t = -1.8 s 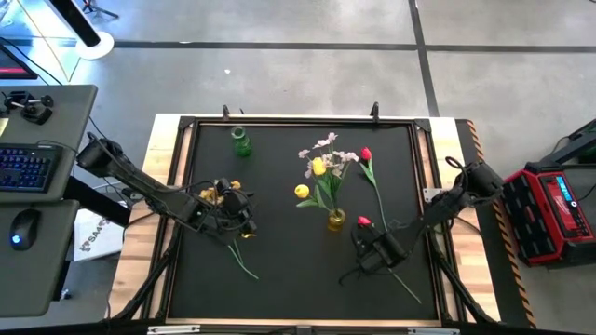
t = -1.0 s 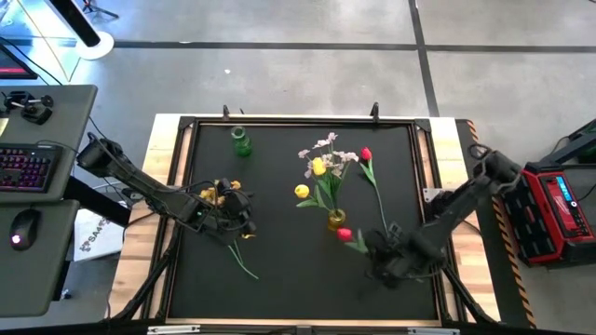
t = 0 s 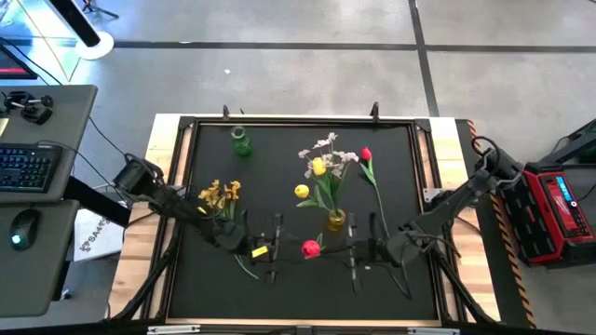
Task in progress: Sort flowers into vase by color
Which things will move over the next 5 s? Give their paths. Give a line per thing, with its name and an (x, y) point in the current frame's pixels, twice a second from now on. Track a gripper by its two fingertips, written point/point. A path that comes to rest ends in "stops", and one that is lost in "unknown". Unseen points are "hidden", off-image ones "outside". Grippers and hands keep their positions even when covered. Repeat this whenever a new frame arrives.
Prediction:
red tulip: (322, 253) (318, 254) (317, 254) (307, 248) (257, 166) (227, 106) (225, 95) (229, 96) (235, 114) (231, 124) (229, 140)
left gripper: (300, 239)/(298, 262) (314, 246)/(309, 267) (316, 255)/(315, 259) (299, 242)/(299, 246) (256, 169)/(257, 172) (233, 114)/(235, 116) (231, 103)/(233, 107) (235, 105)/(237, 108) (228, 102)/(236, 115) (216, 107)/(226, 121) (215, 116)/(224, 131)
right gripper: (321, 254)/(321, 251) (318, 255)/(318, 252) (318, 256)/(318, 251) (319, 268)/(316, 254) (316, 266)/(313, 248) (309, 266)/(307, 248) (307, 266)/(305, 248) (307, 266)/(305, 248) (307, 266)/(305, 248) (307, 265)/(305, 248) (305, 262)/(305, 244)

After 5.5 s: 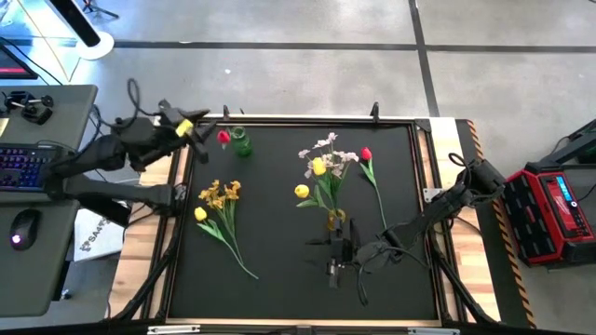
red tulip: (230, 139) (229, 137) (226, 132) (221, 124) (216, 123) stops
left gripper: (210, 111)/(217, 125) (236, 146)/(246, 159) (229, 136)/(241, 143) (223, 126)/(234, 135) (223, 148)/(234, 159) (224, 181)/(237, 192) (220, 202)/(234, 210) (218, 215)/(233, 221) (220, 212)/(235, 216) (225, 212)/(234, 214) (233, 207)/(237, 208)

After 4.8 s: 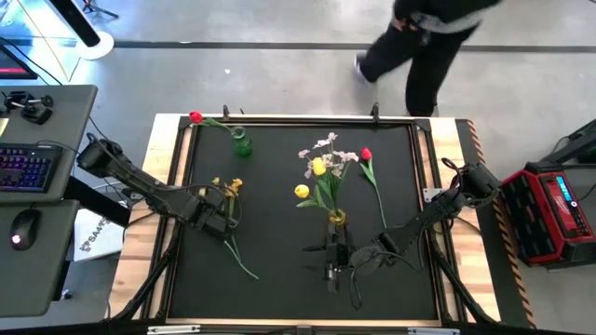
orange flower sprig: (226, 206) (240, 192) (247, 188) (248, 188) (259, 191) (256, 192) (253, 193) (250, 194) (264, 195) (265, 160) (265, 119)
left gripper: (228, 210)/(232, 211) (243, 201)/(247, 202) (250, 197)/(253, 198) (252, 198)/(256, 199) (264, 201)/(268, 202) (258, 202)/(261, 204) (251, 204)/(255, 206) (247, 202)/(250, 204) (256, 202)/(259, 205) (257, 172)/(260, 175) (259, 137)/(262, 139)
right gripper: (303, 267)/(303, 249) (303, 267)/(303, 249) (303, 267)/(303, 249) (303, 266)/(303, 248) (303, 266)/(303, 248) (303, 266)/(303, 248) (303, 265)/(303, 248) (303, 265)/(303, 248) (301, 261)/(301, 243) (300, 258)/(300, 240) (299, 256)/(299, 239)

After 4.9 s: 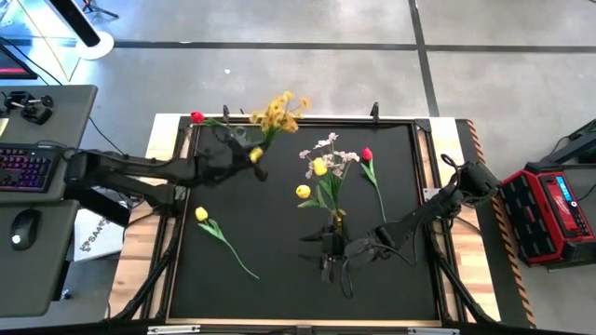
orange flower sprig: (271, 125) (239, 95) (239, 102) (239, 109) stops
yellow tulip: (221, 238) (221, 238) (221, 238) (221, 238) (221, 238) (221, 238) (221, 238) (221, 238) (232, 232) (261, 210) (265, 208)
left gripper: (264, 143)/(266, 146) (240, 111)/(244, 113) (237, 113)/(246, 117) (235, 114)/(248, 121) (231, 125)/(247, 136) (227, 150)/(239, 168) (222, 182)/(233, 194) (217, 215)/(227, 219) (225, 229)/(233, 229) (254, 210)/(259, 215) (253, 196)/(259, 206)

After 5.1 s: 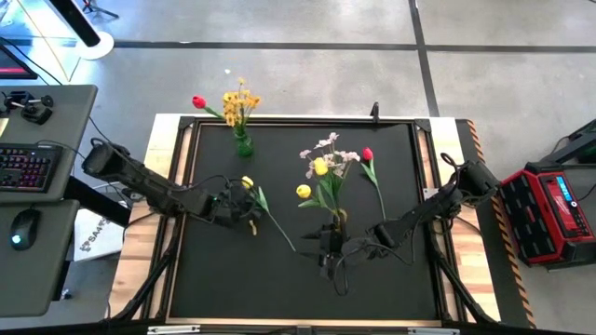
yellow tulip: (266, 207) (270, 206) (272, 191) (270, 185) (269, 183) (270, 183) (271, 187) (275, 207) (269, 236) stops
left gripper: (253, 193)/(259, 204) (262, 194)/(266, 201) (264, 181)/(266, 184) (264, 177)/(266, 180) (265, 176)/(266, 180) (266, 178)/(268, 181) (268, 182)/(270, 186) (270, 204)/(271, 208) (266, 234)/(267, 238) (258, 233)/(259, 237) (247, 232)/(252, 243)
right gripper: (300, 253)/(301, 237) (300, 253)/(301, 237) (300, 253)/(301, 237) (300, 253)/(301, 237) (299, 249)/(300, 233) (297, 243)/(299, 228) (298, 245)/(300, 229) (305, 267)/(305, 250) (306, 264)/(308, 248) (282, 250)/(283, 235) (266, 241)/(267, 233)

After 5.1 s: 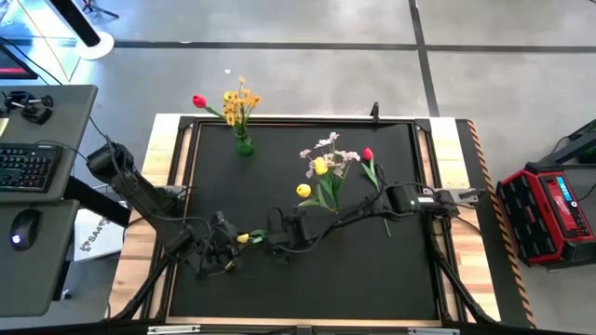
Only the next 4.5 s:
yellow tulip: (269, 236) (266, 236) (298, 241) (331, 247) (342, 226) (341, 204) (339, 200) (337, 196) (340, 196) (346, 199)
right gripper: (264, 239)/(264, 234) (266, 239)/(267, 235) (304, 247)/(305, 244) (341, 255)/(343, 252) (346, 239)/(347, 236) (340, 211)/(342, 208) (339, 207)/(341, 205) (338, 203)/(340, 201) (337, 204)/(343, 198) (336, 207)/(347, 197)

